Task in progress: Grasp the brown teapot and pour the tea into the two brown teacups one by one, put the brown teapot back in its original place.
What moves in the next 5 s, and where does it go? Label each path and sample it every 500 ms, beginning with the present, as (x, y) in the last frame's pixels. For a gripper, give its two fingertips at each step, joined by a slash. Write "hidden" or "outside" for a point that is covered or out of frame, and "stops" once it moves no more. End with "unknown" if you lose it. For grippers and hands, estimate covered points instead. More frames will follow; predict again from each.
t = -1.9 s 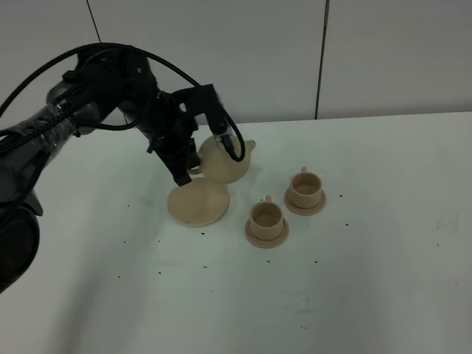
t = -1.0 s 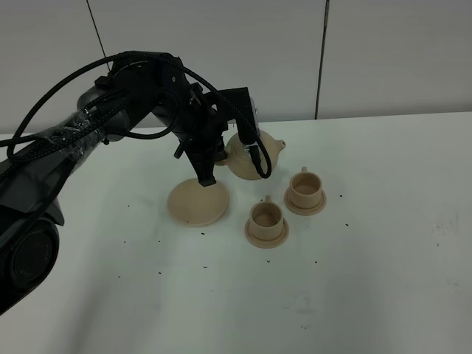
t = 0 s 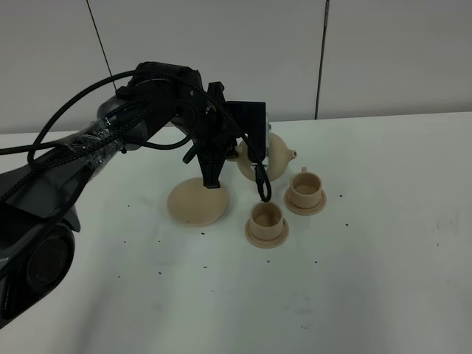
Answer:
brown teapot: (263, 157) (263, 158) (264, 158) (267, 157) (270, 155) (271, 154) (275, 151) (278, 148) stops
black robot gripper: (235, 157)/(234, 150) (236, 155)/(235, 147) (238, 152)/(237, 145) (242, 150)/(241, 142) (245, 147)/(244, 139) (247, 144)/(247, 136) (252, 139)/(252, 132) (257, 134)/(256, 127) (262, 132)/(261, 126) stops

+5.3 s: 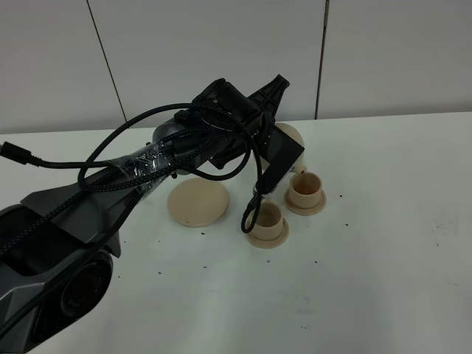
brown teapot: (279, 148) (280, 148) (282, 148) (287, 148) stops
black robot gripper: (262, 131)/(261, 125) (264, 131)/(263, 124) (267, 131)/(266, 124) (272, 130)/(271, 123) (272, 130)/(271, 123) (272, 130)/(272, 123) (273, 129)/(272, 123) (273, 129)/(272, 122) (274, 129)/(273, 122) stops

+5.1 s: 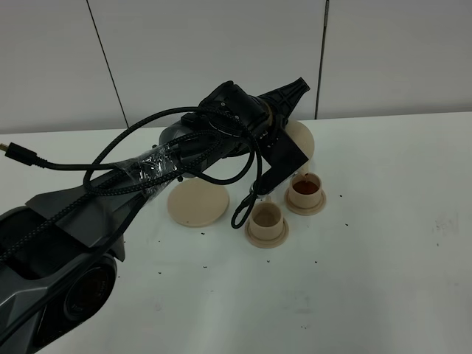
brown teapot: (289, 145) (289, 145) (289, 145) (289, 145) (290, 145) (290, 145) (289, 146) (286, 149) (285, 150) (281, 154) (275, 161)
black robot gripper: (277, 127)/(276, 120) (277, 127)/(276, 120) (277, 127)/(276, 120) (277, 127)/(276, 120) (277, 127)/(276, 120) (277, 127)/(276, 120) (275, 128)/(274, 121) (269, 132)/(269, 125) (265, 136)/(264, 129) (257, 145)/(256, 138) (248, 157)/(247, 150)

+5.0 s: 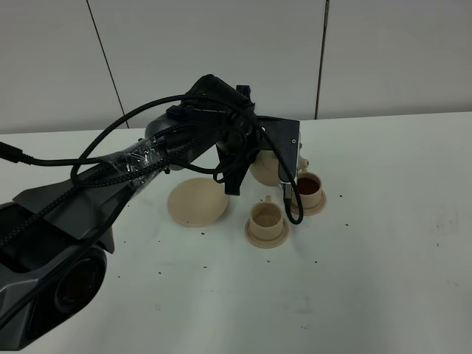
brown teapot: (275, 161) (260, 164) (249, 167) (246, 163) (242, 159) (238, 170) (233, 190) (223, 206) (211, 204) (209, 194) (215, 190)
black robot gripper: (248, 157)/(247, 150) (232, 164)/(232, 156) (222, 169)/(221, 161) (218, 166)/(218, 158) (214, 163)/(214, 155) (210, 171)/(210, 164) (205, 187)/(205, 180) (194, 201)/(195, 194) (180, 200)/(181, 192) (179, 187)/(180, 180) (187, 179)/(187, 172)

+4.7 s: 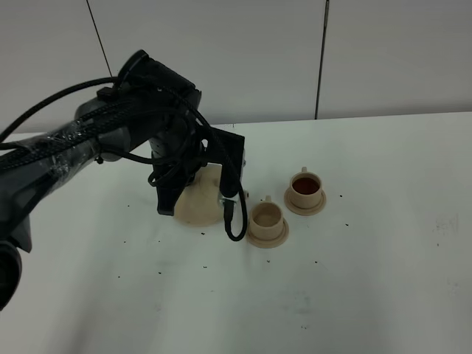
brown teapot: (210, 192) (218, 189) (223, 186) (227, 184) (233, 181) (233, 179) (237, 178) (239, 177) (240, 176) (243, 176) (244, 176)
black robot gripper: (181, 184)/(181, 176) (190, 176)/(191, 169) (196, 171)/(197, 164) (202, 167)/(203, 160) (210, 162)/(210, 155) (211, 159)/(211, 152) (216, 157)/(216, 150) (218, 156)/(218, 148) (221, 155)/(221, 148) (224, 154)/(224, 147) (225, 154)/(225, 146)

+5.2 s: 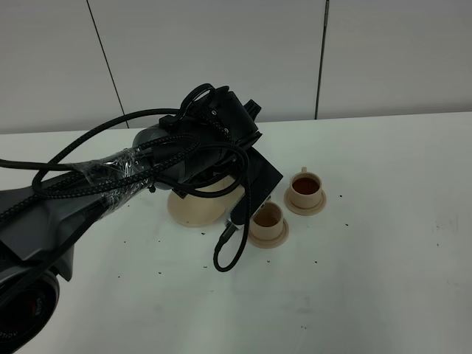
brown teapot: (244, 176) (243, 174) (244, 175) (247, 173) (249, 172) (249, 171) (250, 170) stops
black robot gripper: (226, 153)/(226, 146) (226, 151)/(226, 144) (228, 151)/(228, 144) (232, 150)/(232, 142) (235, 148)/(235, 141) (236, 146)/(236, 139) (238, 144)/(238, 137) (242, 144)/(242, 137) stops

